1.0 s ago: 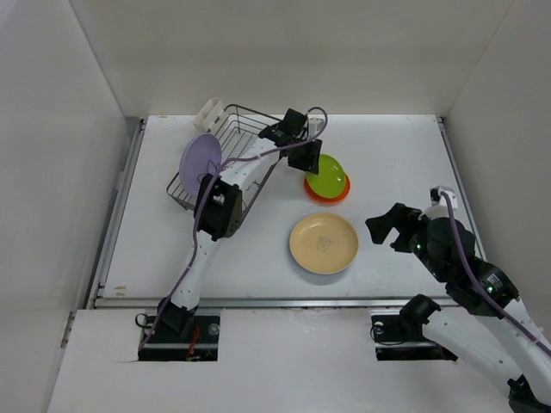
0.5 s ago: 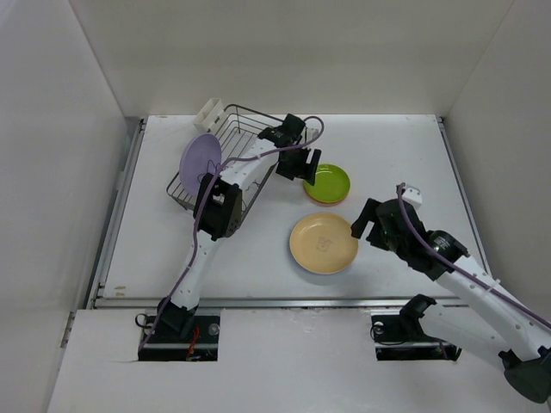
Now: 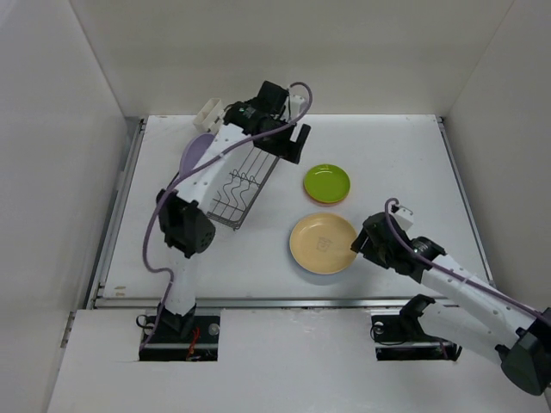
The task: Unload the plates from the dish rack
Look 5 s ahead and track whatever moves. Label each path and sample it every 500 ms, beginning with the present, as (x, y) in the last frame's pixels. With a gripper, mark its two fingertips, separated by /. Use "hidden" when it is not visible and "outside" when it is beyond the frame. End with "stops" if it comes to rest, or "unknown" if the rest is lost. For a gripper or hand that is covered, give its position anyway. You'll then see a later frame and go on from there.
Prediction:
purple plate: (201, 164) (201, 164) (201, 164) (201, 164) (201, 156) (210, 136) (273, 174) (298, 201) (324, 209) (331, 234) (323, 242)
robot's left gripper: (273, 151)/(297, 161) (195, 140)/(224, 152) (177, 148)/(201, 159) (186, 157)/(191, 159) (186, 154)/(190, 156) (179, 124)/(184, 126) (253, 170)/(256, 173) (284, 193)/(285, 196) (266, 188)/(286, 205) (228, 172)/(256, 188) (223, 169)/(252, 187)
robot's right gripper: (354, 244)/(372, 254) (349, 246)/(365, 254) (348, 245)/(361, 251) (349, 241)/(362, 248) (349, 236)/(366, 246) (351, 221)/(377, 234) (331, 215)/(353, 214) (323, 211)/(337, 209) (342, 219)/(345, 220) (347, 244)/(357, 249) (339, 246)/(363, 258)

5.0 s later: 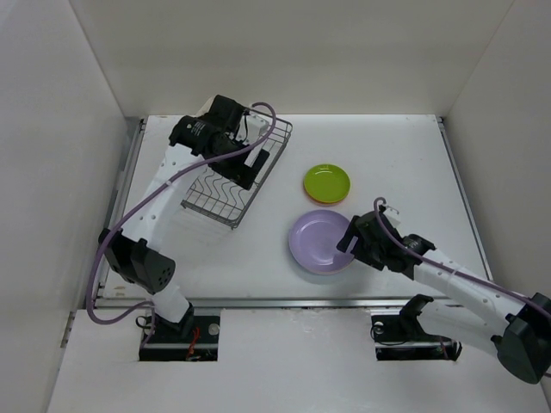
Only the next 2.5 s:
robot's left gripper: (223, 169)/(251, 186) (212, 168)/(242, 186) (189, 166)/(222, 183) (115, 191)/(155, 184) stops
robot's right gripper: (339, 246)/(363, 258) (342, 248)/(360, 257) (347, 233)/(373, 248) (422, 209)/(443, 225) (464, 234)/(477, 250) (460, 229)/(471, 249)

